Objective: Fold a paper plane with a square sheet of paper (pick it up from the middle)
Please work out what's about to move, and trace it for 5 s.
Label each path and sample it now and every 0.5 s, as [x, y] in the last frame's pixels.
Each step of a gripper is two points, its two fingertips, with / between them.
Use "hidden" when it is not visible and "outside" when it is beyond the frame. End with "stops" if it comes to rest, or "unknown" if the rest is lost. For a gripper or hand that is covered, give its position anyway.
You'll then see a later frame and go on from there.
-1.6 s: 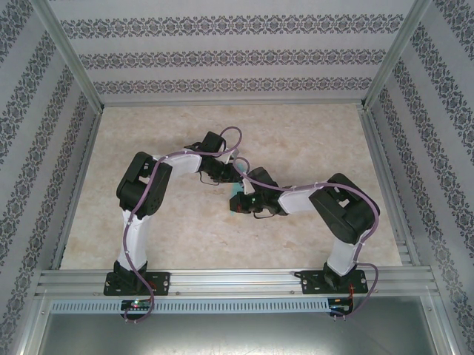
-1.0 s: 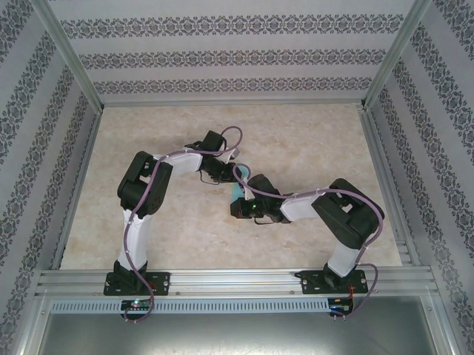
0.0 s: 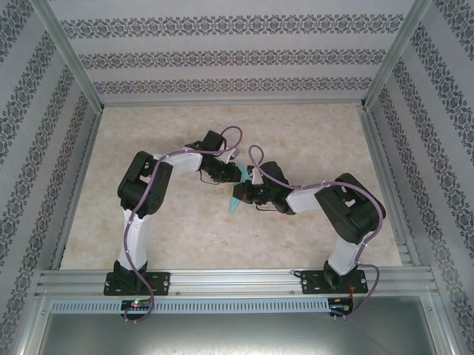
turquoise folded paper plane: [239, 186] [240, 184] [240, 181] [241, 179] [241, 174] [241, 172] [242, 173] [243, 175] [243, 177] [244, 180] [245, 183]
robot's left gripper: [237, 182]/[241, 182] [237, 181]/[241, 181] [239, 179]/[243, 179] [241, 168]/[244, 167] [241, 166]/[244, 165] [239, 167]/[243, 166] [239, 168]/[242, 167] [242, 165]/[246, 164] [246, 165]/[250, 164] [250, 160]/[253, 158] [251, 156]/[255, 155]
robot's right gripper: [231, 193]/[231, 193] [232, 202]/[232, 202] [232, 203]/[232, 203] [232, 204]/[232, 204] [243, 206]/[243, 206] [234, 184]/[234, 184] [231, 186]/[231, 186] [231, 189]/[232, 189] [234, 193]/[234, 193] [235, 196]/[235, 196] [237, 199]/[237, 199]

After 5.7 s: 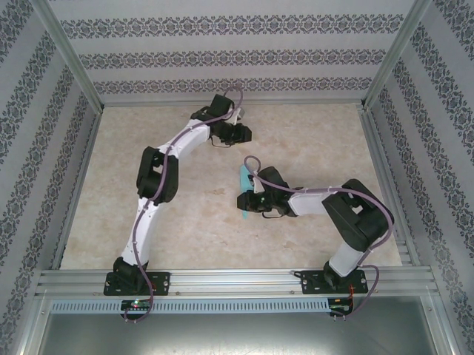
robot's left gripper: [245, 141]/[251, 140] [230, 155]/[239, 154] [239, 192]/[249, 193] [239, 200]/[244, 200] [239, 200]/[241, 200] [238, 203]/[240, 203] [240, 200]/[241, 200] [241, 201]/[242, 200] [242, 200]/[243, 200] [235, 198]/[242, 197] [225, 199]/[235, 197]
robot's right gripper: [237, 204]/[240, 205] [255, 183]/[263, 185] [255, 188]/[263, 191] [254, 185]/[262, 188] [246, 192]/[254, 195] [244, 195]/[251, 198] [244, 194]/[251, 197] [245, 198]/[251, 201] [247, 203]/[248, 203] [253, 199]/[253, 199] [250, 205]/[252, 205]

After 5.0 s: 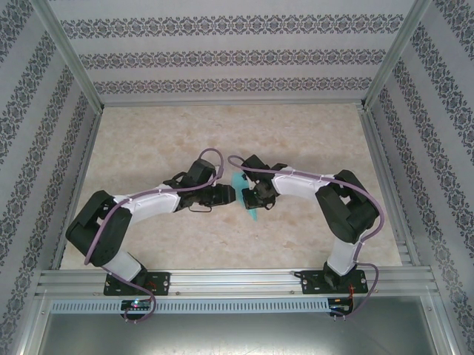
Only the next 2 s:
robot's left gripper: [225, 199]/[235, 197] [220, 200]/[232, 198] [192, 181]/[215, 185] [142, 175]/[170, 175] [139, 171]/[165, 171]
robot's right gripper: [250, 205]/[252, 205] [247, 204]/[252, 203] [255, 184]/[268, 181] [297, 172]/[323, 171] [314, 164]/[339, 167]

